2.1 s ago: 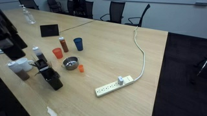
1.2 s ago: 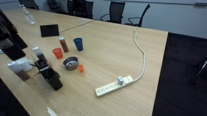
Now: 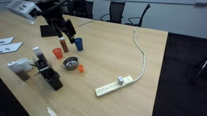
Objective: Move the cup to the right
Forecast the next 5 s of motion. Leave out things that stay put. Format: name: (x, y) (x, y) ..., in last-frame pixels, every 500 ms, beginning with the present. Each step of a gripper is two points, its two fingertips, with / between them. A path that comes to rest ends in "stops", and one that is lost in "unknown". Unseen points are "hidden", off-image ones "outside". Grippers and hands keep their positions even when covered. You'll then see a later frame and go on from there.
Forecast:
gripper: (73, 42)/(62, 37) (72, 44)/(61, 40) (73, 45)/(62, 42) (76, 43)/(66, 42) (74, 45)/(63, 43) (70, 45)/(60, 43) (68, 47)/(58, 46) (64, 52)/(54, 50) (65, 52)/(55, 51) (66, 51)/(56, 50) (64, 50)/(54, 49)

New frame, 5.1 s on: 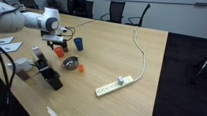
red plastic cup: (59, 52) (60, 52) (60, 52) (63, 49) (67, 47) (71, 44) (84, 37) (90, 34) (89, 35) (82, 39) (76, 46)
gripper: (64, 50)/(54, 50) (64, 53)/(54, 53) (64, 53)/(54, 52) (64, 52)/(54, 51) (66, 50)/(57, 49) (75, 43)/(67, 43) (87, 36)/(80, 35) (93, 34)/(87, 31) (92, 35)/(88, 31) (82, 40)/(80, 35) (75, 47)/(74, 42)

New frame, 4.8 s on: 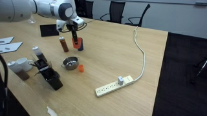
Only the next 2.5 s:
red plastic cup: (77, 43) (74, 51) (74, 56) (73, 58) stops
small steel pot: (71, 63) (70, 63) (69, 65) (68, 68) stops
gripper: (77, 44)/(76, 39) (73, 53)/(73, 47) (72, 57)/(73, 52) (69, 61)/(70, 54) (63, 64)/(61, 57) (61, 62)/(58, 54)

